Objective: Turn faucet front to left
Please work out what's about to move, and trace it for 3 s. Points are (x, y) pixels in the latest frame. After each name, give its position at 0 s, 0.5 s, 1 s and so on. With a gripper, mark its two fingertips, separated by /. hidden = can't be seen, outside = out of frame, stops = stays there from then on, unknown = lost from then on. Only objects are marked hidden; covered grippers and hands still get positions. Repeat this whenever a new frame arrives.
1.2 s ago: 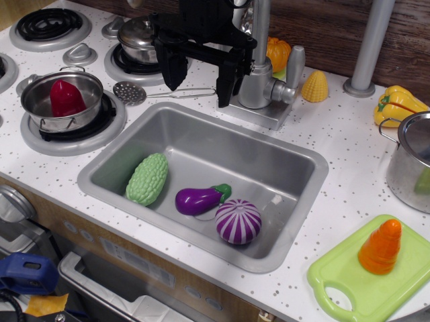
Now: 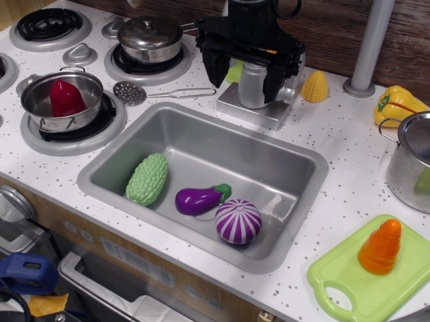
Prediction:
gray faucet spout: (249, 44) (243, 42) (238, 39) (238, 36) stops
black robot gripper: (217, 87)/(268, 103) (232, 74)/(281, 91) (214, 56)/(258, 76) (199, 52)/(238, 74) (190, 46)/(225, 68) (191, 40)/(223, 63) (193, 32)/(225, 55)

